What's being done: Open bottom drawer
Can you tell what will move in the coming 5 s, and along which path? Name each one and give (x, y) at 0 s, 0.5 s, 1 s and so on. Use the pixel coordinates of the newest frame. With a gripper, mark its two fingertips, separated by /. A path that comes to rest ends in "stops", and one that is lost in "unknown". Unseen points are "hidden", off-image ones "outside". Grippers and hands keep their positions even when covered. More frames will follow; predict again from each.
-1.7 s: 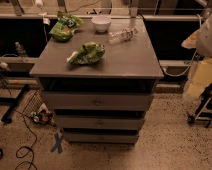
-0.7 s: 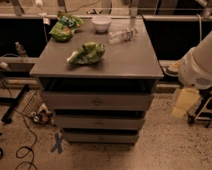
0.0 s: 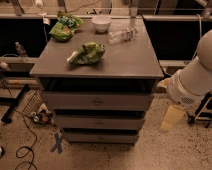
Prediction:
robot gripper with yellow fingers: (158, 83)/(162, 131) (155, 92)/(157, 137) (148, 103)/(146, 142) (144, 106)/(141, 143) (141, 109)/(138, 145) (138, 112)/(137, 148) (137, 115)/(136, 150) (137, 118)/(136, 152) (135, 124)/(134, 155) (133, 127)/(133, 158) (130, 130)/(132, 161)

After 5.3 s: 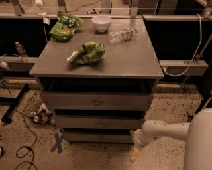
robot gripper with yellow fingers: (130, 131)/(132, 161) (130, 133)/(133, 162) (130, 135)/(132, 162) (128, 136)/(132, 162) (127, 135)/(131, 162) (125, 134)/(129, 160) (123, 132)/(127, 158) (122, 130)/(125, 156) (121, 130)/(122, 150) (120, 132)/(120, 145) (120, 136)/(120, 145)

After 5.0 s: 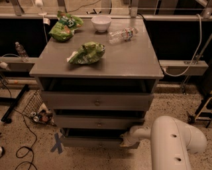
robot gripper with yellow fingers: (120, 136)/(120, 145) (121, 136)/(121, 146) (123, 138)/(122, 148) (123, 138)/(122, 148) (123, 138)/(122, 148) (123, 138)/(122, 148) (123, 138)/(122, 148) (123, 138)/(122, 148) (123, 138)/(122, 148) (123, 139)/(123, 150) (123, 136)/(125, 156)

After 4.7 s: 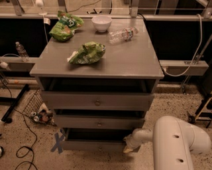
gray wooden drawer: (100, 140) (100, 140) (100, 141) (100, 143) (99, 145) (99, 145) (99, 145) (99, 145) (99, 145) (99, 146) (99, 147)
robot gripper with yellow fingers: (123, 139)/(124, 152) (123, 135)/(126, 158) (125, 137)/(127, 160) (126, 143)/(127, 160) (128, 148)/(127, 160) (128, 148)/(127, 160) (128, 149)/(127, 160) (128, 149)/(127, 160) (128, 149)/(127, 160) (128, 151)/(127, 162) (128, 152)/(128, 164)

